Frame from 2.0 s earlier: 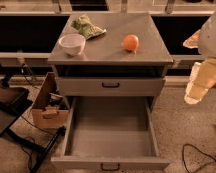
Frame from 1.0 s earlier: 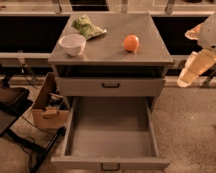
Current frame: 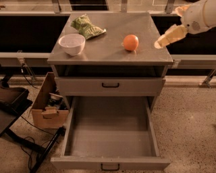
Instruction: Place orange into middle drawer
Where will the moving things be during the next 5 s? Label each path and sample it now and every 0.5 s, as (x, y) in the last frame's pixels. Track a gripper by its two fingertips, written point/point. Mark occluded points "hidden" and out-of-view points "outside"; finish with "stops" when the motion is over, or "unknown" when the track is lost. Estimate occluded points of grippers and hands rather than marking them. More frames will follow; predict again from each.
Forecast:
orange: (131, 43) (131, 43) (131, 43) (131, 43) (131, 43) (130, 43) (129, 42) (132, 35) (143, 36) (153, 51) (157, 81)
robot gripper: (157, 46)/(176, 10) (153, 45)/(172, 14) (146, 46)/(166, 19) (133, 47)/(151, 26) (124, 49)/(139, 32) (119, 49)/(130, 36) (119, 48)/(126, 37) (122, 42)/(129, 30) (133, 44)/(140, 29) (144, 59)/(151, 43) (149, 88)/(154, 75)

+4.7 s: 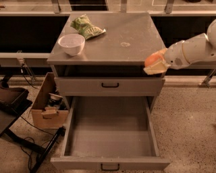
orange: (154, 63) (159, 90) (160, 98) (147, 106) (132, 116) (116, 127) (109, 132) (107, 132) (106, 134) (102, 133) (101, 130)
robot gripper: (145, 71)/(151, 56) (150, 97)/(156, 84) (152, 104)/(157, 93) (140, 113)/(145, 101) (126, 122)/(130, 112) (110, 132)/(114, 123) (103, 136)/(107, 128) (101, 137)/(105, 128) (100, 138)/(105, 129) (99, 141)/(106, 127) (99, 142)/(108, 126)

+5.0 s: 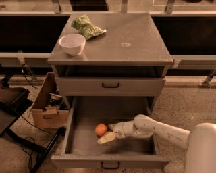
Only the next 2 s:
orange: (101, 130) (107, 132) (116, 132) (126, 131) (136, 130)
robot gripper: (99, 142)/(108, 126) (102, 138)/(113, 121) (107, 133)/(119, 115) (112, 128)/(125, 109) (117, 123)/(130, 103)

